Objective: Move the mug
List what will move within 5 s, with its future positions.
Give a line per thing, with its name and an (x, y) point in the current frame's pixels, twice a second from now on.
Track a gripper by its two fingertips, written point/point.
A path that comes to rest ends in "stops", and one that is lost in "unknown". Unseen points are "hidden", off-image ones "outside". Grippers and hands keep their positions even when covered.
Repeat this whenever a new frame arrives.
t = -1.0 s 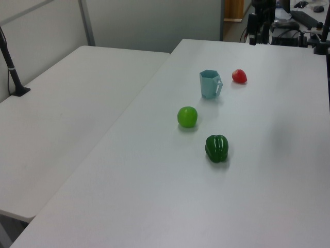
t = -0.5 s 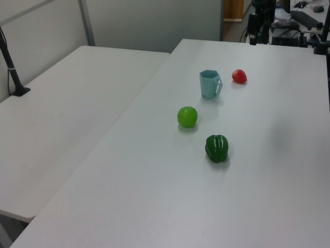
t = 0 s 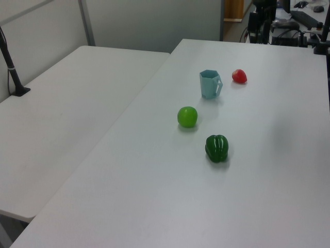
light blue hexagonal mug: (210, 84) (210, 84) (210, 84) (210, 84) (210, 84) (210, 84) (210, 84) (210, 84) (210, 81) (211, 63) (242, 35)
gripper: (264, 35)/(253, 42) (255, 32)/(242, 39) (247, 48)/(232, 53) (240, 62)/(224, 67) (231, 76)/(216, 82) (227, 82)/(214, 88) (222, 84)/(212, 88) (220, 86)/(214, 89) (219, 85)/(214, 87) (217, 66)/(212, 67) (250, 38)/(245, 39)

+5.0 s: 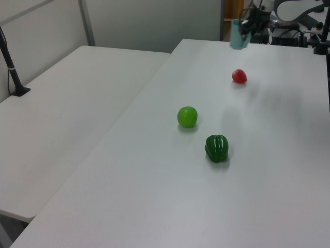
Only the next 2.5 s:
light blue hexagonal mug: (240, 34) (257, 50) (263, 59) stops
gripper: (247, 39)/(242, 40) (272, 51)/(267, 52) (271, 62)/(265, 64) (274, 62)/(261, 65) (272, 47)/(254, 53) (273, 32)/(258, 40)

